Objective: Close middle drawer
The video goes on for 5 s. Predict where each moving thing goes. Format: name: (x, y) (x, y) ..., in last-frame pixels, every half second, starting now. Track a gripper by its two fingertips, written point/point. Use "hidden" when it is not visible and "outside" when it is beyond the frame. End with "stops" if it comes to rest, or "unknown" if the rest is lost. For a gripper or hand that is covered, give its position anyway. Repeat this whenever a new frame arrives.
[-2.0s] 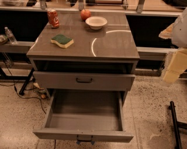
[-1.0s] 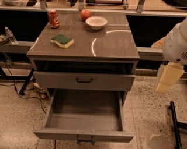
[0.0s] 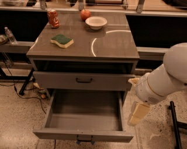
grey drawer with black handle: (85, 116) (85, 116) (85, 116) (85, 116) (85, 116) (85, 116) (85, 116) (85, 112) (86, 109) stops
robot gripper: (129, 81)/(130, 125) (123, 85)/(124, 127) (114, 90)/(113, 129) (109, 99)/(107, 135) (107, 107)/(105, 140) (106, 111)/(104, 140) (105, 116)/(102, 138) (103, 120)/(101, 130) (102, 118)/(101, 125) (101, 119)/(100, 123) (101, 120)/(101, 123)

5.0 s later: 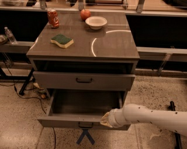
grey drawer with black handle: (86, 108) (86, 108) (86, 108) (86, 108) (86, 108) (86, 108) (86, 108) (86, 105) (86, 103) (86, 101) (86, 100)
robot gripper: (101, 120)/(101, 123) (106, 116)/(104, 135) (107, 119)/(106, 139) (107, 126)/(106, 138) (107, 133)/(107, 136) (107, 132)/(107, 136) (108, 127)/(108, 129) (108, 124)/(108, 126) (105, 119)/(105, 121) (100, 113)/(100, 115) (97, 106)/(96, 109)

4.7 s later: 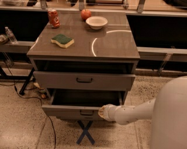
robot gripper: (99, 111)/(98, 113) (96, 103)/(95, 106) (95, 99)/(95, 102) (96, 99)/(96, 102) (99, 102)/(99, 105) (100, 103)/(100, 106) (103, 108)/(102, 111) (104, 111)/(104, 114) (105, 110)/(105, 113) (107, 108)/(106, 111) (108, 107)/(107, 110)

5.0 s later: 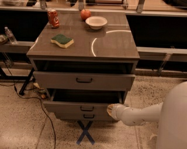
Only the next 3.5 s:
grey drawer with black handle: (86, 98) (86, 98) (86, 98) (87, 97) (87, 95) (87, 94) stops
robot gripper: (108, 107)/(107, 110) (110, 107)/(109, 109) (110, 107)/(109, 110) (107, 105)/(107, 108) (104, 102)/(104, 104) (104, 100)/(103, 102) (108, 101)/(108, 104) (111, 102)/(111, 105)

